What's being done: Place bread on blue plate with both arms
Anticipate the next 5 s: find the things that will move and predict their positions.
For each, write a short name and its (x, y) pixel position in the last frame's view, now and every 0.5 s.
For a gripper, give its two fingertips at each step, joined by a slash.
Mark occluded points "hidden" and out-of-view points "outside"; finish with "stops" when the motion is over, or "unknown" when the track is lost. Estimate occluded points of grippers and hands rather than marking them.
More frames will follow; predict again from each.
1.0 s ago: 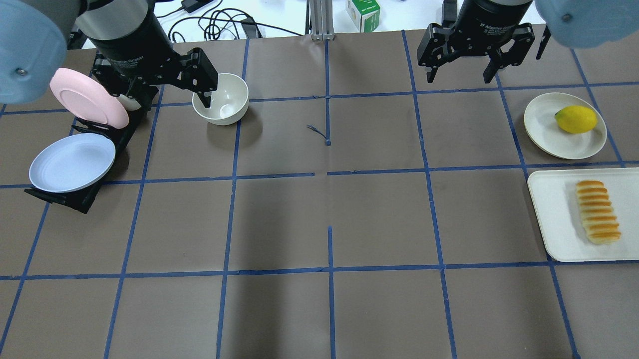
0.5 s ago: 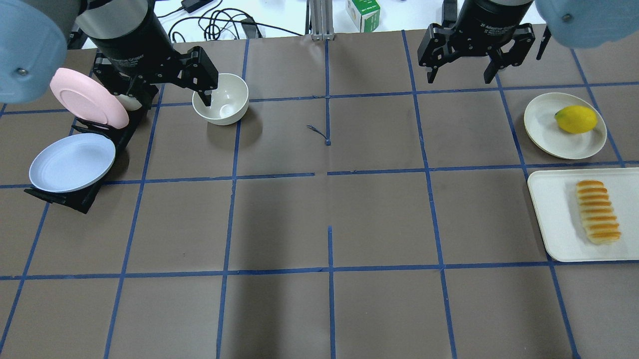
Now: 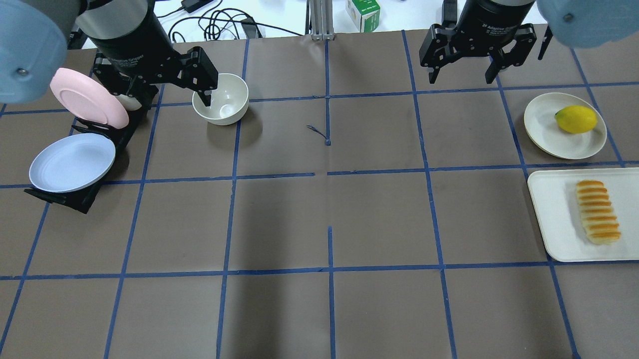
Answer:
blue plate: (72, 163) (72, 163) (72, 163) (72, 163) (72, 163) (72, 163) (72, 163) (71, 163) (69, 163) (69, 165) (103, 158)
ridged golden bread: (598, 211) (598, 211) (598, 211) (598, 211) (598, 211) (598, 211) (598, 211) (598, 211) (598, 212) (601, 213) (609, 202)
robot's left gripper: (153, 105)/(207, 102) (151, 104)/(205, 101) (151, 104)/(205, 100) (102, 103)/(157, 94) (22, 123)/(74, 105) outside/(26, 127) outside/(35, 154) (17, 184)/(40, 170) (31, 179)/(31, 179) (26, 177)/(26, 177) (37, 170)/(37, 170)
robot's right gripper: (432, 80)/(484, 80) (447, 78)/(499, 77) (471, 79)/(522, 77) (506, 95)/(554, 94) (531, 124)/(575, 121) (549, 159)/(591, 156) (579, 183)/(621, 184) (581, 199)/(621, 202) (575, 202)/(614, 205) (585, 207)/(602, 208) (602, 201)/(609, 201)

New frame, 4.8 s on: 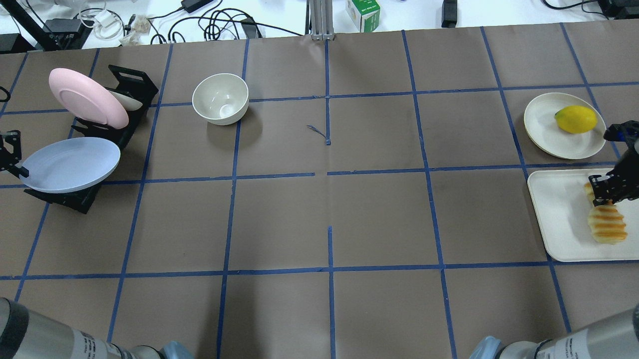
blue plate: (70, 165) (138, 151) (215, 146) (293, 159) (320, 173) (324, 175) stops
ridged golden bread: (605, 212) (613, 192) (611, 169) (588, 149) (540, 142) (483, 139) (427, 145) (359, 166) (330, 178) (336, 178) (339, 178)
robot's left gripper: (26, 176)/(26, 176) (74, 161)/(74, 161) (179, 158)/(179, 158) (259, 171)/(259, 171) (285, 191)/(285, 191) (290, 186)/(290, 186) (281, 180)/(291, 175) (222, 148)/(262, 137) (176, 124)/(224, 117) (166, 121)/(218, 114) (168, 126)/(220, 120)
robot's right gripper: (595, 206)/(603, 206) (606, 190)/(613, 190) (611, 155)/(616, 154) (578, 139)/(584, 138) (533, 132)/(538, 131) (472, 127)/(477, 126) (404, 137)/(408, 137) (347, 154)/(351, 155) (326, 171)/(331, 172) (316, 166)/(340, 172) (321, 134)/(357, 142)

